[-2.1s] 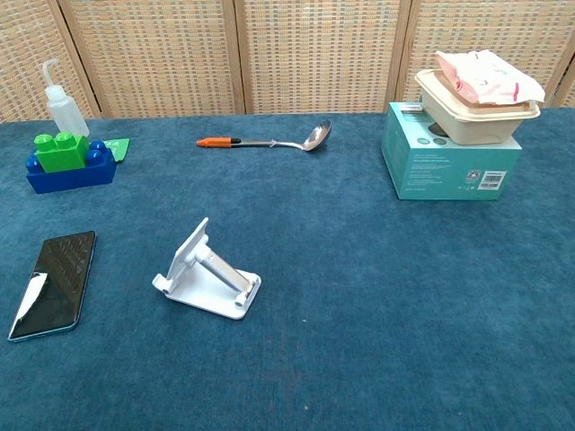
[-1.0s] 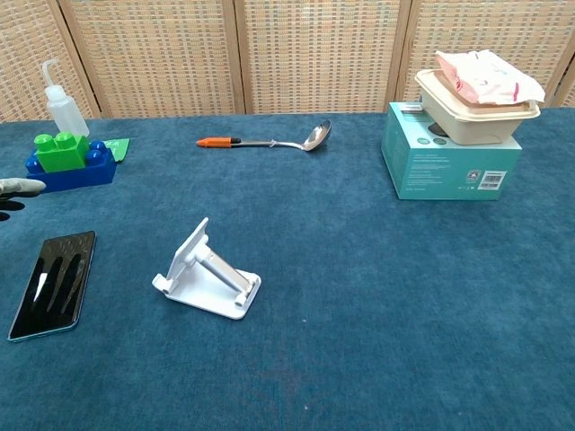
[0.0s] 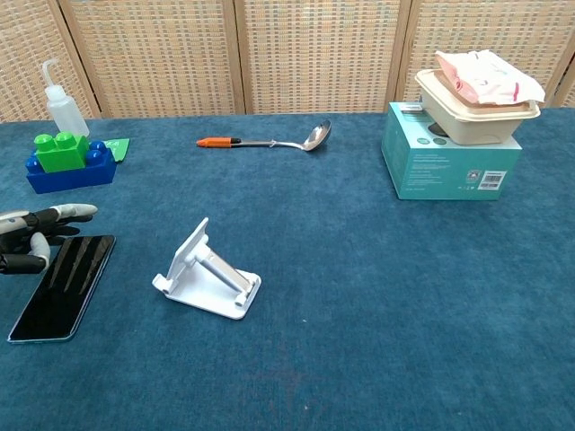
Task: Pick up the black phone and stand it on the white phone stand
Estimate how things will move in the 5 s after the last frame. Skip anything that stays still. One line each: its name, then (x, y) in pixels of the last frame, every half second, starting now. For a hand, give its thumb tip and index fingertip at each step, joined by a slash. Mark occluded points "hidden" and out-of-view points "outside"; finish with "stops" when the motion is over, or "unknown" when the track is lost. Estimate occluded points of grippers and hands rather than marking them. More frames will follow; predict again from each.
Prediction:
black phone: (65, 287) (73, 293) (73, 293) (73, 293) (72, 292) (72, 291) (63, 264) (61, 254) stops
five-fingered robot hand: (38, 235)/(95, 209) (79, 239)/(141, 212) (40, 230)/(125, 188) (19, 294)/(87, 325) (32, 314)/(84, 355) (41, 308)/(88, 352) (24, 271)/(69, 309) (12, 239)/(53, 222) (29, 246)/(56, 160) (68, 265)/(79, 186) (94, 263)/(98, 190)

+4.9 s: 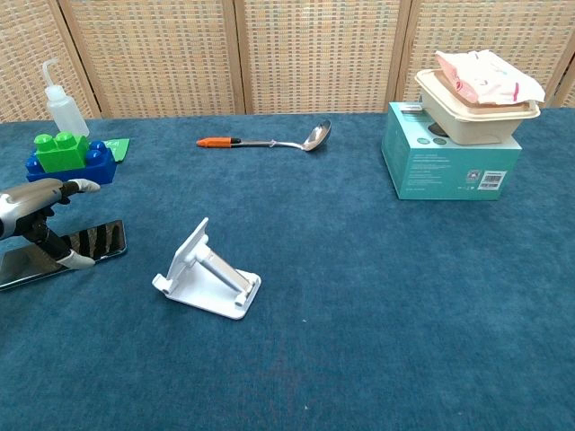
black phone: (61, 254) (61, 254) (62, 255) (66, 254) (78, 225) (130, 177) (164, 175) (168, 186) (174, 196) (181, 216) (183, 233)
five-fingered robot hand: (93, 263)/(98, 188) (95, 265)/(101, 200) (97, 266)/(102, 214) (101, 261)/(105, 219) (110, 228)/(113, 186) (148, 179)/(163, 131) (162, 187)/(197, 125) (152, 205)/(192, 129) (163, 213)/(195, 140) (172, 230)/(205, 163) (176, 249)/(208, 181)

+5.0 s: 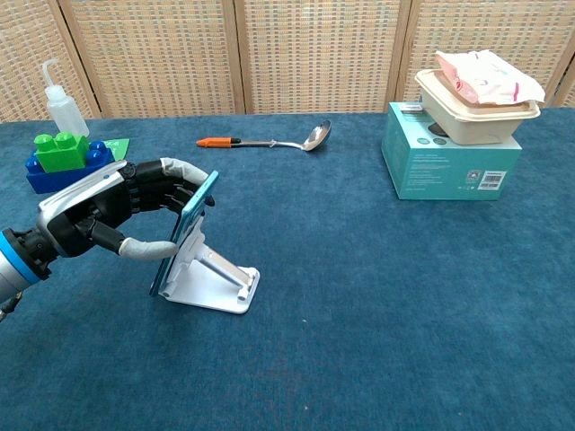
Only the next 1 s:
five-fingered robot hand: (176, 249)/(208, 181) (170, 247)/(199, 129) (119, 189)/(134, 45)

